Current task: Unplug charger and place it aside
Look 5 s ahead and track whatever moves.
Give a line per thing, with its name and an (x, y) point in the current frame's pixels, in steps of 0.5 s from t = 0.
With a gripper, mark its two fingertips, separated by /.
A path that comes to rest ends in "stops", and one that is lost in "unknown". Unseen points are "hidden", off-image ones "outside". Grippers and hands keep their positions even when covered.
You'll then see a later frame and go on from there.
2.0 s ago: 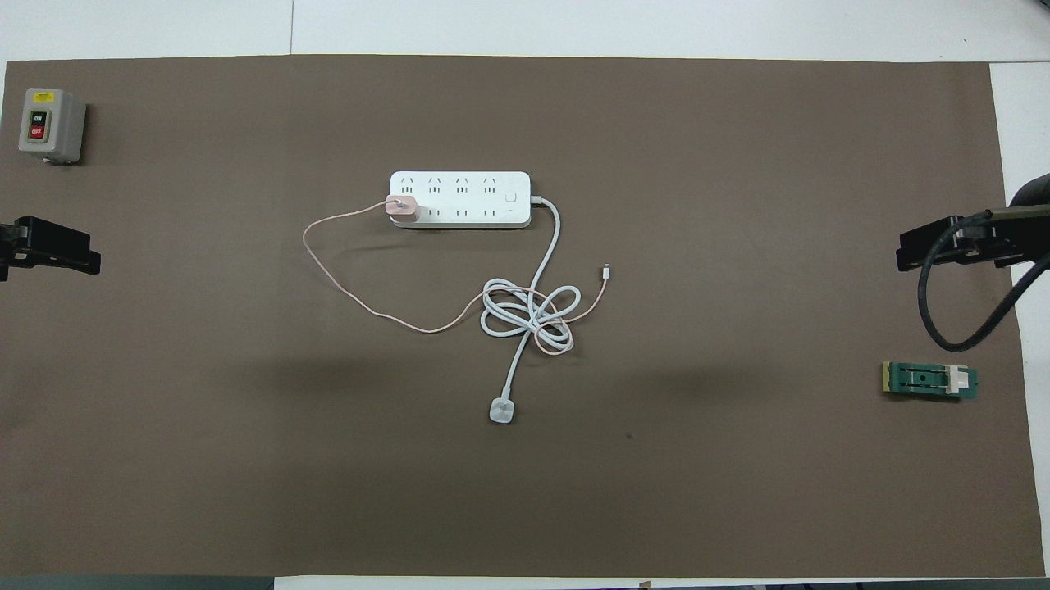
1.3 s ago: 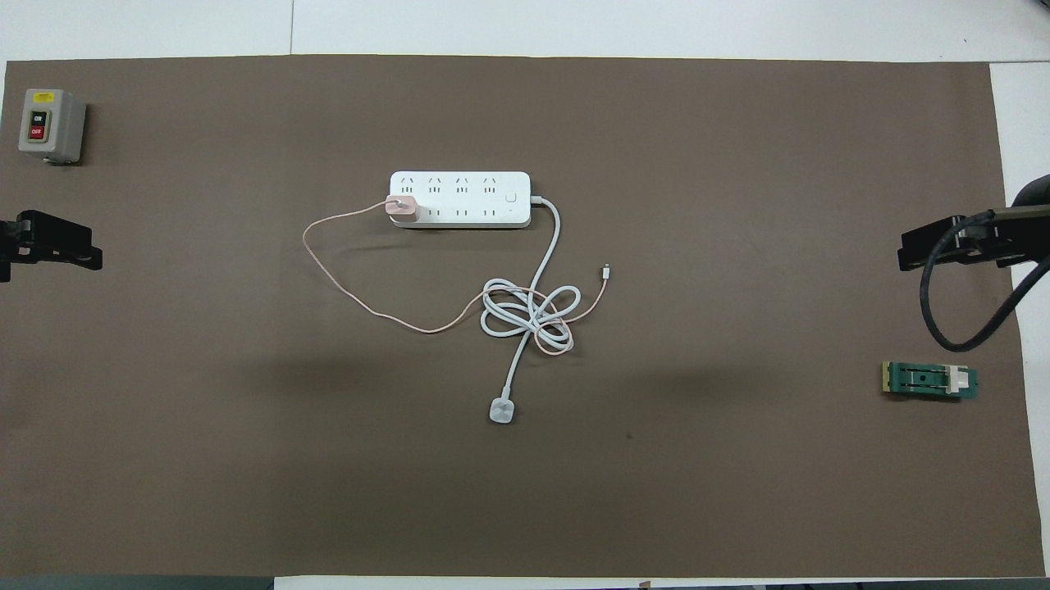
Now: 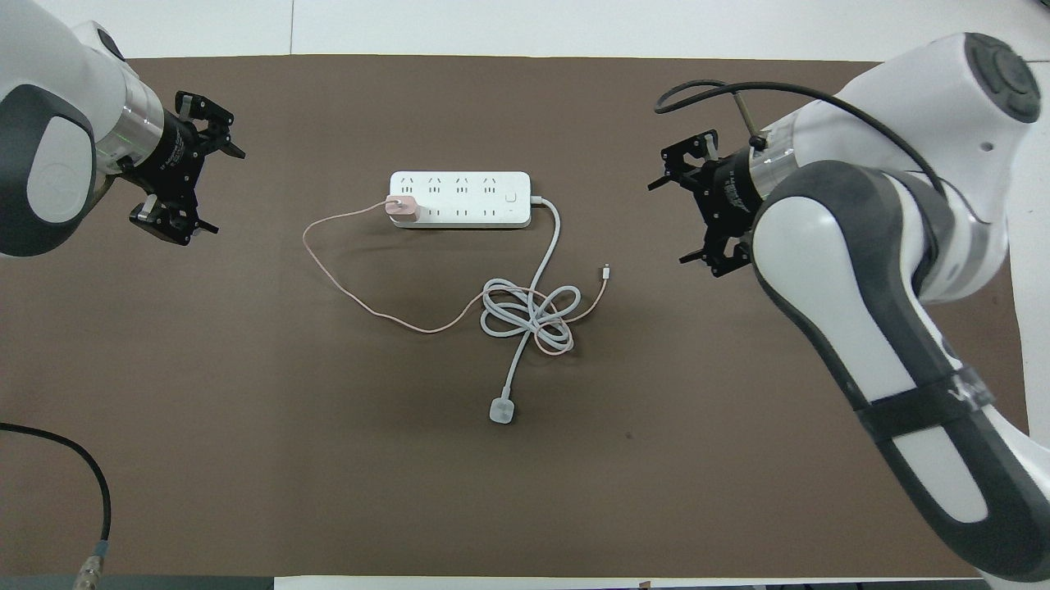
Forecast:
pink charger with cable: (402, 206) (402, 206) (402, 206) (402, 206) (402, 206) (402, 206) (402, 206) (402, 206) (402, 206) (400, 200) (388, 189)
robot's left gripper: (234, 155)/(212, 224) (269, 139)/(262, 207) (355, 157)/(353, 219) (390, 178)/(390, 235) (399, 178)/(398, 234) (402, 179)/(400, 234) (402, 199)/(401, 216) (402, 199)/(401, 216) (402, 199)/(401, 216) (400, 195)/(399, 212) (387, 180)/(386, 199)
robot's right gripper: (653, 254)/(631, 188) (567, 235)/(562, 175) (522, 211)/(519, 155) (509, 215)/(503, 160) (500, 225)/(492, 171) stops

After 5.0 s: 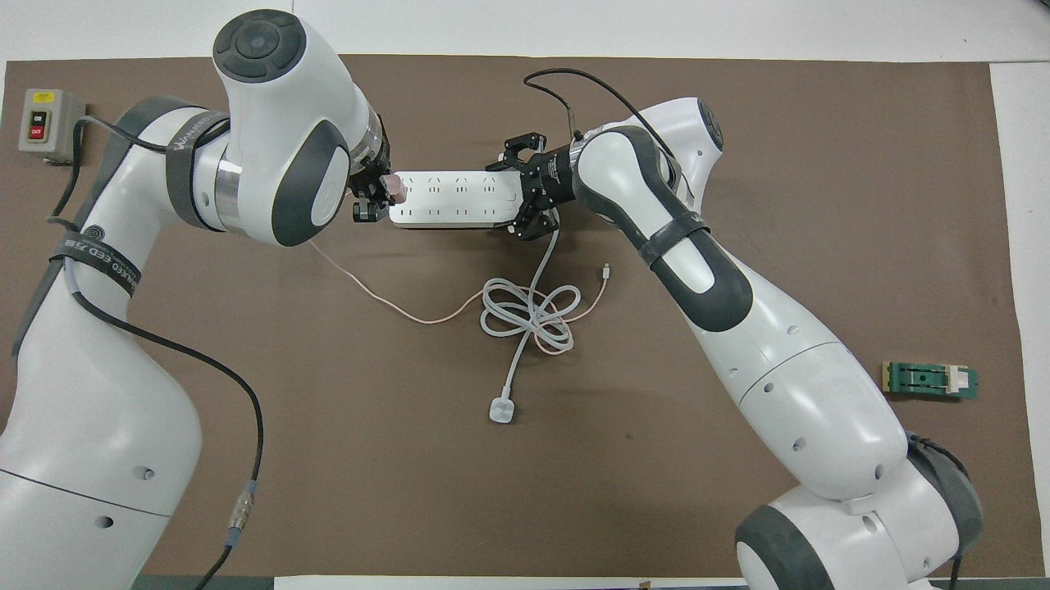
pink charger with cable: (389, 188) (376, 196) (291, 205) (187, 228) (166, 262) (165, 272) (154, 254) stops
robot's left gripper: (387, 180)/(386, 199) (382, 190)/(376, 208) (300, 199)/(287, 214) (207, 226)/(189, 237) (182, 257)/(165, 262) (166, 264)/(125, 277) (140, 270)/(84, 286) (103, 261)/(42, 282) (65, 272)/outside (41, 314)/outside (38, 309)/outside
robot's right gripper: (495, 225)/(488, 174) (495, 225)/(487, 174) (484, 226)/(478, 173) (512, 208)/(506, 152) (618, 192)/(604, 129) (753, 196)/(716, 132) (859, 195)/(798, 156) (984, 175)/(905, 172) outside/(972, 230) (1048, 254)/(959, 258) (1048, 257)/(958, 259)

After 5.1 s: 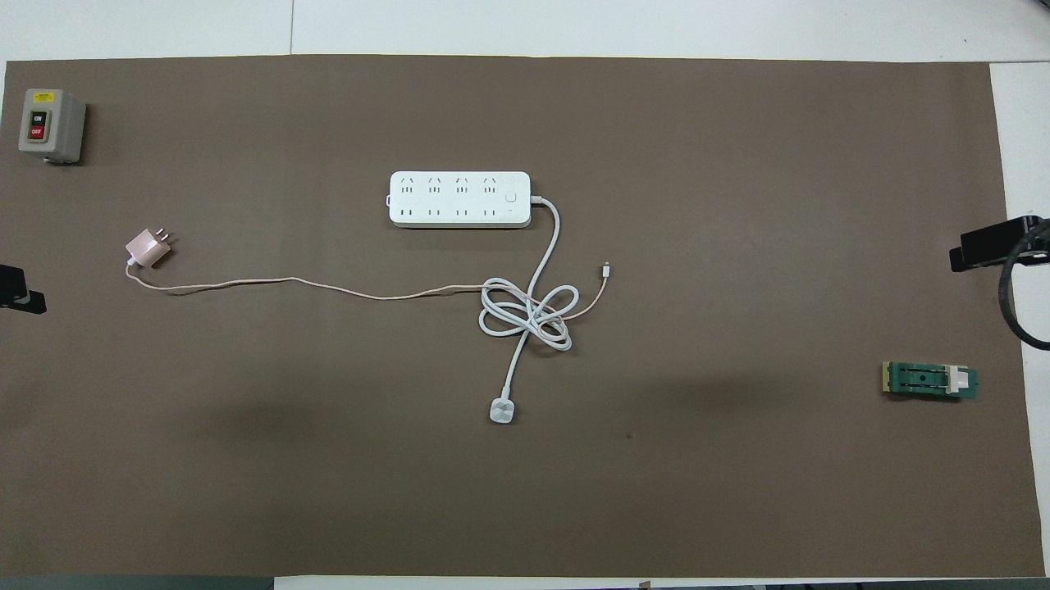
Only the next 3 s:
robot's left gripper: (34, 306)/outside (36, 294)/outside (31, 283)/outside (61, 278)/outside (99, 273)/(13, 286) (112, 275)/(27, 282) (113, 275)/(28, 282)

